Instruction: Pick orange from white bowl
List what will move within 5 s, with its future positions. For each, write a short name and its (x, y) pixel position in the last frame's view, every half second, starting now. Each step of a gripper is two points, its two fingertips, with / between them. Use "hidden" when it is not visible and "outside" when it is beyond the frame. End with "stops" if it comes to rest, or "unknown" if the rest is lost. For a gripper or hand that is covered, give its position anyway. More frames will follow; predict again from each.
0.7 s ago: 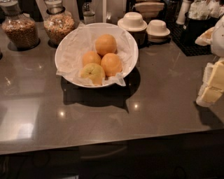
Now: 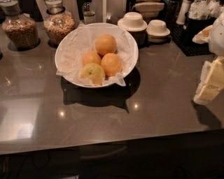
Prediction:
robot gripper with yellow fingers: (198, 102)/(194, 40) (178, 87)/(173, 29) (158, 72)/(152, 19) (142, 60)/(137, 10) (135, 55)/(132, 6) (121, 53)/(123, 5) (106, 51)/(115, 5) (101, 48)/(111, 19) (99, 51)/(112, 27) (98, 54)/(113, 31) (98, 53)/(111, 30)

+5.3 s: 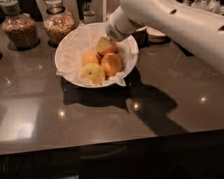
orange: (106, 45) (106, 45) (106, 45) (106, 45) (105, 46) (104, 44) (102, 39) (92, 35) (83, 31) (56, 59) (50, 89)
robot gripper with yellow fingers: (98, 52)/(109, 28) (97, 55)/(108, 31) (97, 56)/(108, 33) (99, 55)/(109, 35) (99, 56)/(109, 37) (98, 54)/(108, 36) (96, 48)/(106, 29) (86, 48)/(96, 22) (77, 48)/(86, 15) (51, 83)/(58, 35) (47, 120)/(48, 59)

